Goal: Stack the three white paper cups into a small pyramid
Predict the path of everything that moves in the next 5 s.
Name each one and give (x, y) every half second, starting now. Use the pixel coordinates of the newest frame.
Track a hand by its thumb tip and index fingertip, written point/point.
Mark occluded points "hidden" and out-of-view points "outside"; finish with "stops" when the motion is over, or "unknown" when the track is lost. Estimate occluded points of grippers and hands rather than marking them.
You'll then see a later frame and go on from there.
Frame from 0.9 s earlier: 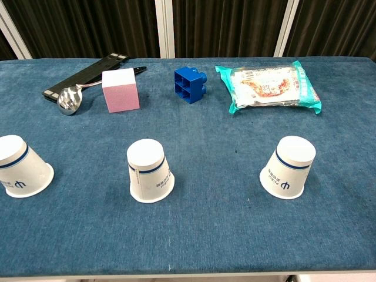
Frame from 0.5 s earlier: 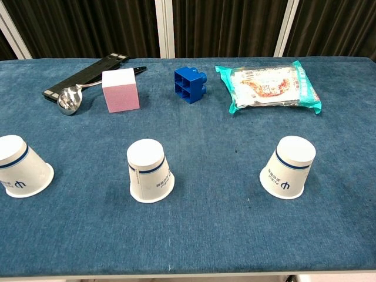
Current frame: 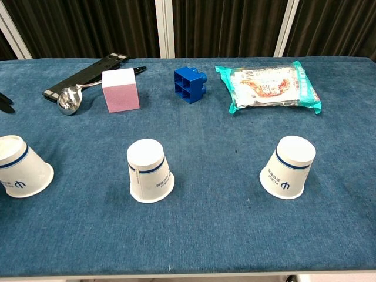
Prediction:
white paper cup: (22, 167) (22, 167) (35, 164) (65, 167) (96, 166) (107, 170) stops
white paper cup: (288, 167) (288, 167) (288, 167) (288, 167) (288, 167) (288, 167) (288, 167) (288, 167) (288, 167) (284, 160) (244, 125)
left hand: (0, 159)/(13, 112) (0, 170)/(22, 132) (10, 166)/(33, 132) (42, 168)/(65, 136) (75, 167)/(98, 135) (87, 171)/(107, 138) (73, 172)/(109, 124) (0, 120)/(17, 75) outside outside outside
right hand: outside outside outside outside outside outside outside (375, 120)/(353, 80) (327, 162)/(284, 127) (307, 159)/(270, 130) (269, 120)/(233, 88)

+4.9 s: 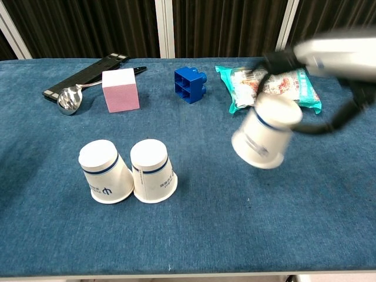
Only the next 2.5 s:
white paper cup: (267, 132) (154, 100) (130, 116) (112, 131) stops
right hand: (292, 127)/(258, 96) (177, 89)/(134, 56) (146, 107)/(108, 79) (120, 120)/(85, 98) (143, 86)/(97, 42) outside

